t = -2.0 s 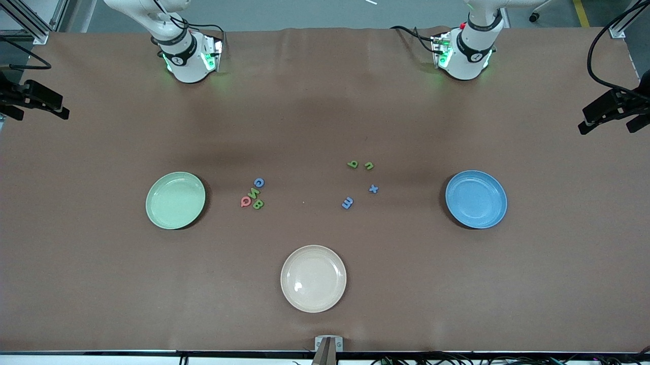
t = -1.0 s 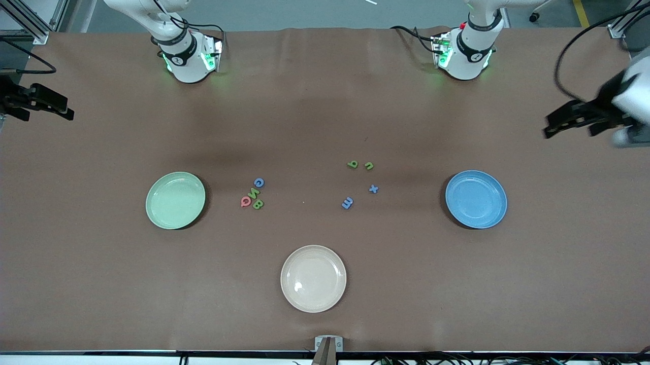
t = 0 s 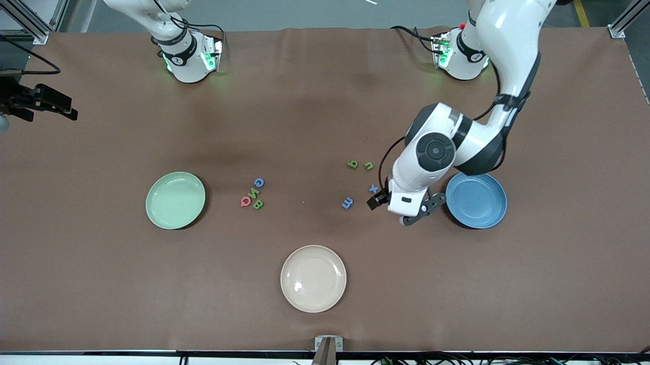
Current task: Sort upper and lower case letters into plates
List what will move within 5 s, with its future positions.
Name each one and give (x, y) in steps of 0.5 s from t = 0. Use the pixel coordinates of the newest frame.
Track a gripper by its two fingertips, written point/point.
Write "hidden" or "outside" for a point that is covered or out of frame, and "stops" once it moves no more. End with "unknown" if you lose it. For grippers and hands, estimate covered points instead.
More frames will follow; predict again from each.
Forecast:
red letter Q: (246, 201) (246, 201) (246, 201) (246, 201) (246, 201) (246, 201) (246, 201) (246, 201) (246, 201) (246, 201) (233, 205)
robot's left gripper: (376, 204)/(400, 189) (350, 203)/(369, 184) (346, 212)/(363, 193) (339, 217)/(357, 199) (338, 215)/(355, 198) (341, 213)/(355, 198) (339, 212)/(353, 197) (340, 210)/(351, 197) (342, 208)/(349, 199) (350, 204)/(357, 195) (393, 200)/(402, 192)
robot's right gripper: (35, 118)/(75, 116) (29, 123)/(70, 122) (55, 166)/(90, 167) (99, 179)/(128, 192) (172, 198)/(194, 214) (208, 195)/(226, 212) (219, 197)/(234, 216) (236, 196)/(248, 215) (241, 197)/(251, 211) (245, 201)/(250, 209) (234, 203)/(240, 210)

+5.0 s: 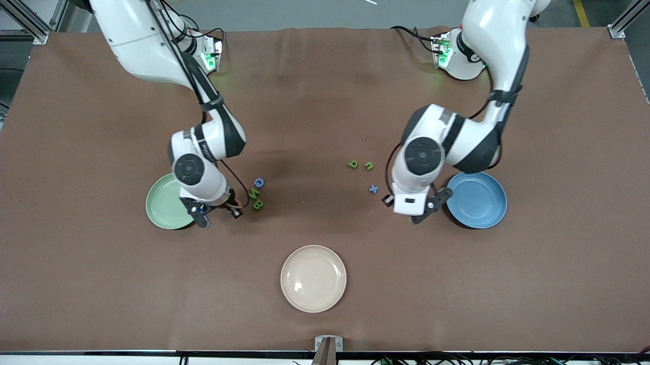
red letter Q: (233, 205) hidden hidden hidden hidden hidden (180, 190) stops
robot's left gripper: (395, 199)/(405, 191) (453, 190)/(464, 185) (472, 188)/(483, 185) (471, 184)/(482, 182) (471, 186)/(481, 184) (467, 192)/(490, 188) (434, 193)/(460, 186) (381, 193)/(404, 183) (362, 195)/(385, 186) (363, 195)/(383, 187) (366, 194)/(378, 188)
robot's right gripper: (232, 203)/(238, 210) (186, 197)/(193, 203) (171, 193)/(179, 197) (173, 190)/(181, 194) (168, 187)/(188, 197) (208, 192)/(234, 200) (232, 199)/(257, 206) (248, 199)/(269, 208) stops

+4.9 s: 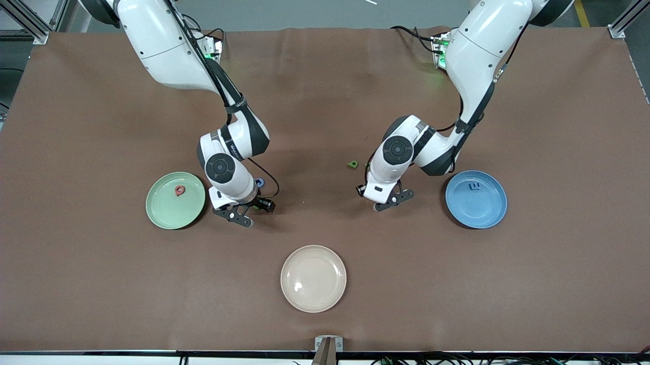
robot's left gripper: (366, 194)/(379, 189) (369, 193)/(377, 189) (373, 191)/(381, 187) (416, 194)/(426, 190) (470, 192)/(480, 190) (494, 199)/(503, 197) (485, 200)/(494, 199) (483, 200)/(493, 199) (483, 201)/(493, 199) (474, 199)/(503, 195) (416, 184)/(443, 174)
robot's right gripper: (251, 202)/(269, 209) (257, 205)/(264, 208) (247, 205)/(254, 208) (191, 202)/(199, 204) (178, 200)/(186, 201) (182, 198)/(189, 199) (178, 197)/(194, 199) (180, 193)/(205, 198) (226, 191)/(250, 200) (237, 192)/(258, 201) (245, 189)/(263, 199)

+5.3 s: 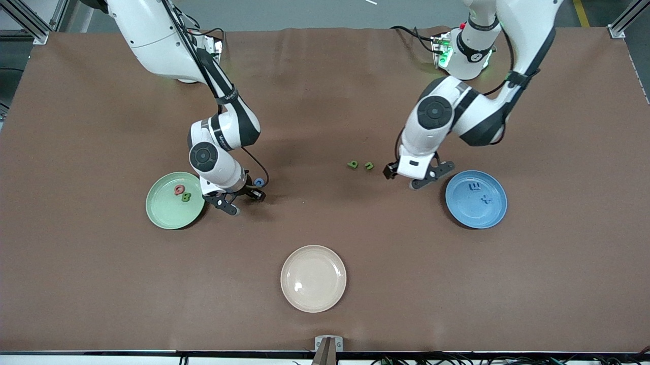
green letter u: (369, 165) hidden hidden hidden hidden hidden hidden hidden hidden hidden (474, 205)
robot's left gripper: (393, 177)/(417, 164) (361, 173)/(381, 157) (361, 174)/(378, 159) (362, 172)/(375, 160) (362, 171)/(373, 161) (363, 169)/(368, 164) (364, 170)/(369, 166) (388, 185)/(394, 181) (445, 192)/(452, 188) (483, 198)/(490, 195) (473, 202)/(479, 200)
robot's right gripper: (248, 190)/(262, 198) (251, 192)/(259, 196) (200, 196)/(210, 199) (161, 203)/(171, 204) (161, 200)/(170, 200) (161, 198)/(171, 198) (157, 197)/(177, 196) (172, 192)/(197, 197) (230, 184)/(253, 195) (248, 182)/(269, 194) (248, 181)/(267, 192)

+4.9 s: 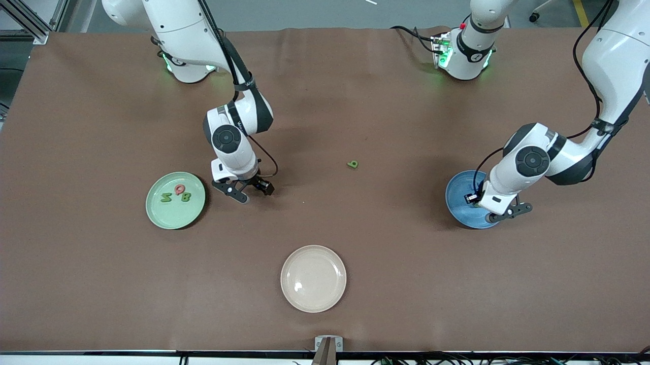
robot's left gripper: (474, 202)/(481, 200) (472, 203)/(478, 201) (470, 208)/(484, 204) (444, 197)/(469, 186) (386, 183)/(402, 162) (353, 179)/(363, 156) (347, 175)/(357, 153) (348, 176)/(358, 155) (350, 178)/(358, 160) (349, 177)/(356, 160) (349, 171)/(352, 164)
robot's right gripper: (248, 182)/(267, 192) (249, 180)/(266, 190) (252, 181)/(264, 189) (254, 183)/(262, 187) (228, 187)/(237, 190) (172, 197)/(181, 199) (163, 208)/(172, 209) (166, 212)/(175, 213) (168, 212)/(177, 213) (162, 205)/(182, 208) (142, 192)/(169, 195)

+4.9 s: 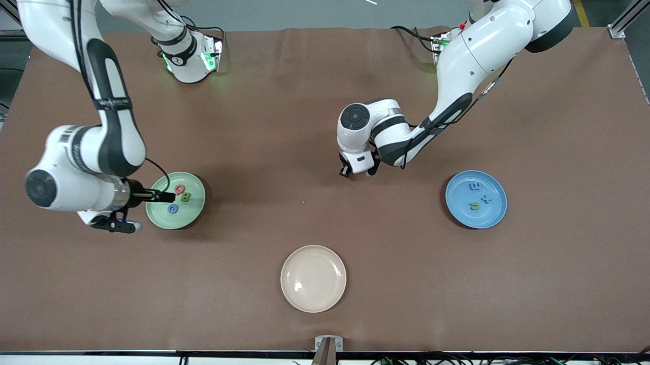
robot's left gripper: (349, 172)/(352, 163) (350, 172)/(352, 165) (371, 185)/(375, 178) (439, 196)/(445, 189) (473, 198)/(480, 194) (465, 194)/(472, 191) (460, 193)/(467, 191) (458, 197)/(469, 193) (461, 213)/(484, 201) (467, 218)/(489, 203) (473, 219)/(496, 205)
robot's right gripper: (147, 194)/(174, 197) (96, 178)/(128, 181) (44, 178)/(80, 180) (34, 181)/(71, 182) (39, 174)/(76, 174) (36, 174)/(74, 174) (40, 171)/(77, 172) (37, 162)/(73, 162) (34, 149)/(71, 149) (36, 137)/(73, 135) (29, 124)/(68, 123)

